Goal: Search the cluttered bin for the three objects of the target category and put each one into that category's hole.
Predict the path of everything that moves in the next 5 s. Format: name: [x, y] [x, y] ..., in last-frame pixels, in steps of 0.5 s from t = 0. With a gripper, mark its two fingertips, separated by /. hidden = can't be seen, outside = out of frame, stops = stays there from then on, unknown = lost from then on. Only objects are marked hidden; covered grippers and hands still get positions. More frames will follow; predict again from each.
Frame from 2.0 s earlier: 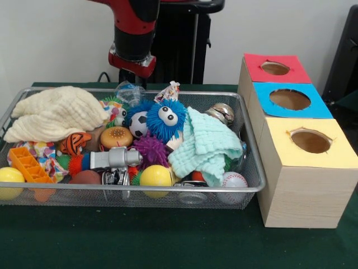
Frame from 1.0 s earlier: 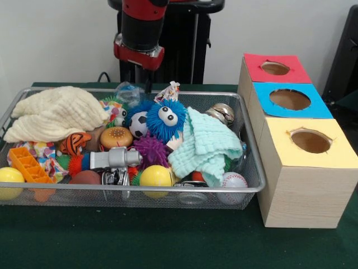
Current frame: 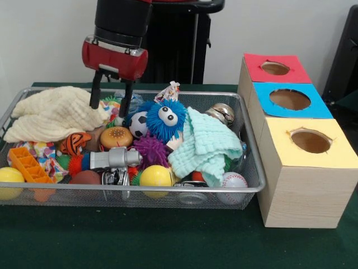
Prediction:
gripper: [116, 114]/[94, 108] [122, 117]/[102, 111] [141, 117]/[123, 112] [145, 131]/[126, 127] [127, 115]/[107, 110] [122, 82]/[100, 75] [138, 79]/[121, 69] [115, 103]/[103, 92] [111, 105]/[100, 93] [118, 105]/[107, 93] [117, 104]/[107, 92]

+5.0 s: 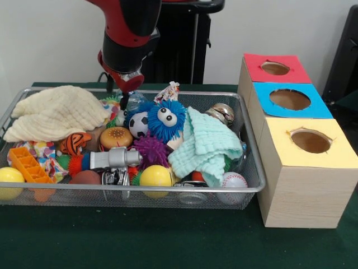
gripper: [117, 104]/[107, 92] [120, 96]/[110, 84] [122, 97]/[113, 84] [121, 101]/[112, 88] [121, 105]/[113, 92] [128, 103]/[120, 90] [137, 95]/[128, 82] [138, 93]/[129, 80] [134, 91]/[125, 77] stops

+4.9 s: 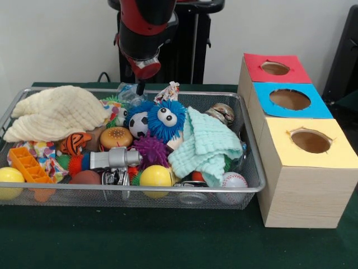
crushed clear plastic bottle: [131, 96] [132, 97] [123, 102] [117, 105] [116, 106] stops
gripper: [134, 89]/[125, 75] [133, 90]/[124, 76] [125, 99]/[116, 85] [118, 108]/[110, 95] [117, 108]/[109, 94] [117, 110]/[109, 97] [114, 111]/[108, 98] stops

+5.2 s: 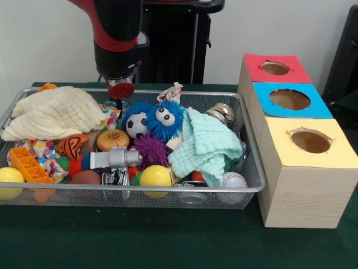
gripper: [115, 113]/[110, 101] [121, 121]/[115, 109] [126, 121]/[119, 109] [126, 118]/[118, 106] [126, 113]/[118, 101] [119, 106]/[110, 94] [115, 98]/[106, 87] [119, 103]/[109, 92] [122, 111]/[113, 99] [125, 106]/[115, 94] [126, 105]/[117, 93]

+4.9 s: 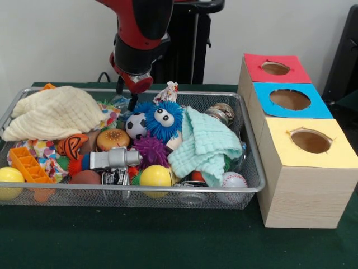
gripper: [126, 105]/[117, 93] [126, 106]/[116, 94] [114, 113]/[106, 101] [115, 113]/[107, 101] [115, 113]/[107, 101] [107, 121]/[100, 109] [105, 136]/[97, 125] [106, 135]/[98, 125] [114, 133]/[105, 122] [120, 133]/[111, 123] [120, 128]/[111, 119]

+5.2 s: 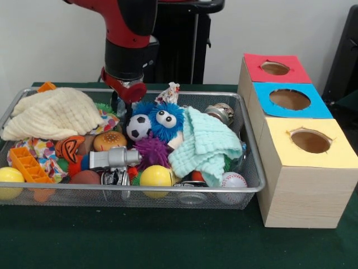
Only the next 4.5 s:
gripper: [122, 124]/[112, 115] [123, 121]/[113, 111] [126, 121]/[115, 111] [134, 113]/[123, 103] [143, 104]/[131, 94] [136, 106]/[124, 95] [124, 105]/[112, 94] [122, 109]/[110, 97] [119, 112]/[107, 101] [116, 114]/[104, 103]

